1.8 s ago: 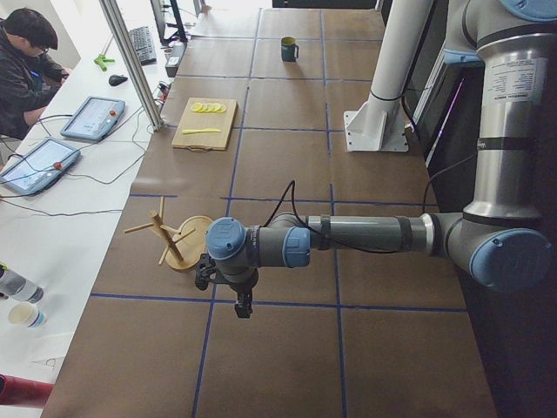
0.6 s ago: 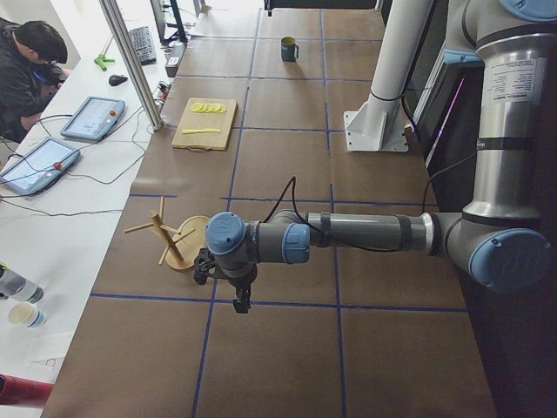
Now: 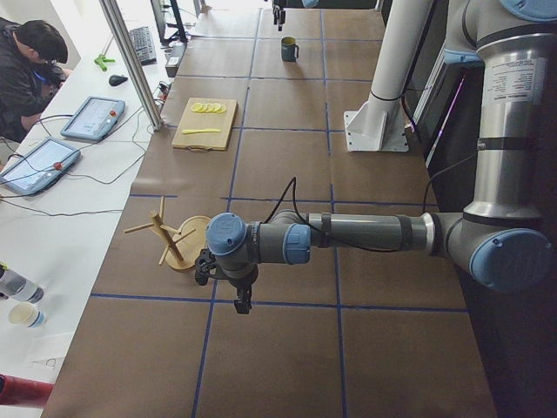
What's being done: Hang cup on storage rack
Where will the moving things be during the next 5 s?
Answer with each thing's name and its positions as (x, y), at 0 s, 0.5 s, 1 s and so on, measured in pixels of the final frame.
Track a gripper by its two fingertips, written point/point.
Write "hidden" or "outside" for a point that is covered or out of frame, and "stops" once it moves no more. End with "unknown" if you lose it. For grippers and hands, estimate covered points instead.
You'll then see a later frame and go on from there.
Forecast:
dark teal mug: (289, 49) (289, 49) (289, 49) (289, 49) (281, 58) (273, 68) (270, 87) (274, 110) (279, 119) stops
robot's right gripper: (279, 31)/(274, 25) (284, 40)/(280, 33) (287, 46)/(283, 39) (286, 45)/(285, 45) (280, 46)/(280, 46) (268, 56)/(268, 56) (270, 83)/(271, 83) (277, 109)/(277, 108) (282, 116)/(282, 115) (278, 115)/(282, 108) (263, 84)/(267, 75)

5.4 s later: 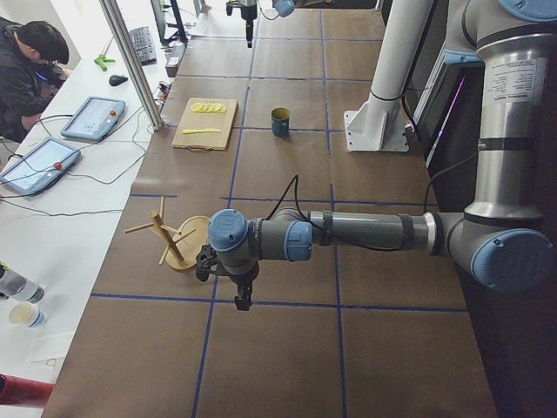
robot's left gripper: (248, 304)/(253, 273) (239, 297)/(245, 267) (226, 280)/(235, 251) (224, 242)/(238, 215) (235, 204)/(252, 184) (248, 169)/(264, 155) (274, 144)/(290, 133) (285, 135)/(302, 127) (277, 130)/(294, 123) (273, 135)/(289, 129) (273, 136)/(288, 130)
robot's right gripper: (250, 48)/(250, 39) (260, 17)/(256, 9) (280, 7)/outside stops

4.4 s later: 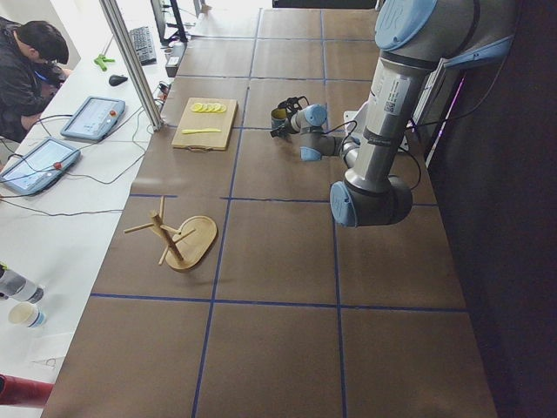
dark teal mug: (280, 122) (278, 121) (276, 120) (274, 111) (257, 114) (235, 120) (209, 128) (190, 137) (182, 147) (174, 157) (169, 167)
robot's left gripper: (273, 135)/(289, 128) (273, 137)/(288, 130) (277, 133)/(285, 129) (280, 125)/(283, 123) (267, 123)/(270, 119) (249, 132)/(250, 128) (224, 134)/(222, 129) (206, 122)/(202, 117) (189, 127)/(184, 123) (183, 142)/(178, 139) (182, 156)/(176, 154)

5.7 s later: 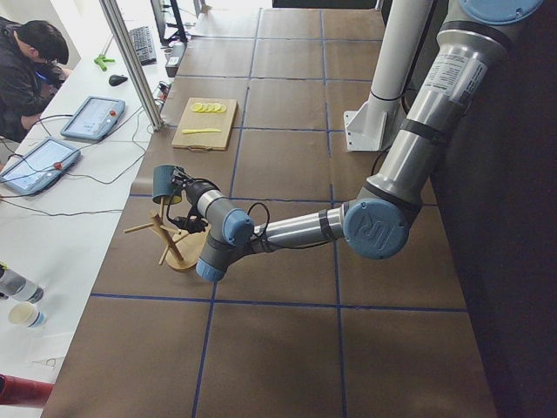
dark teal mug: (167, 185) (170, 193) (171, 202) (169, 206) (165, 206) stops
robot's left gripper: (179, 173)/(174, 171) (182, 181)/(177, 180) (183, 190)/(178, 188) (184, 197)/(177, 195) (193, 198)/(170, 193) (205, 192)/(181, 185) (231, 188)/(214, 172) (229, 198)/(225, 168) (198, 217)/(207, 185) (162, 262)/(183, 235) (159, 309)/(185, 285)

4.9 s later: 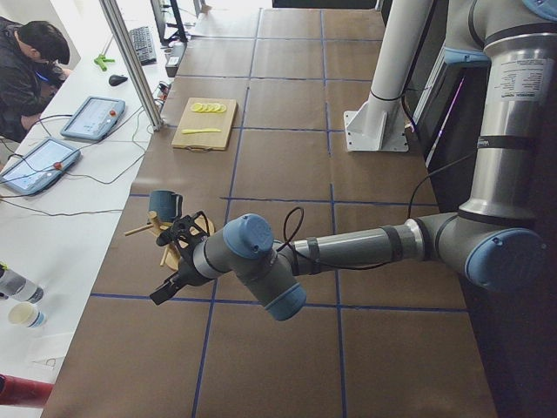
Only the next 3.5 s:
robot's left gripper: (155, 297)/(181, 274) (185, 322)/(205, 292) (234, 306)/(238, 272) (241, 306)/(243, 272) (244, 307)/(248, 274) (254, 314)/(257, 281) stops

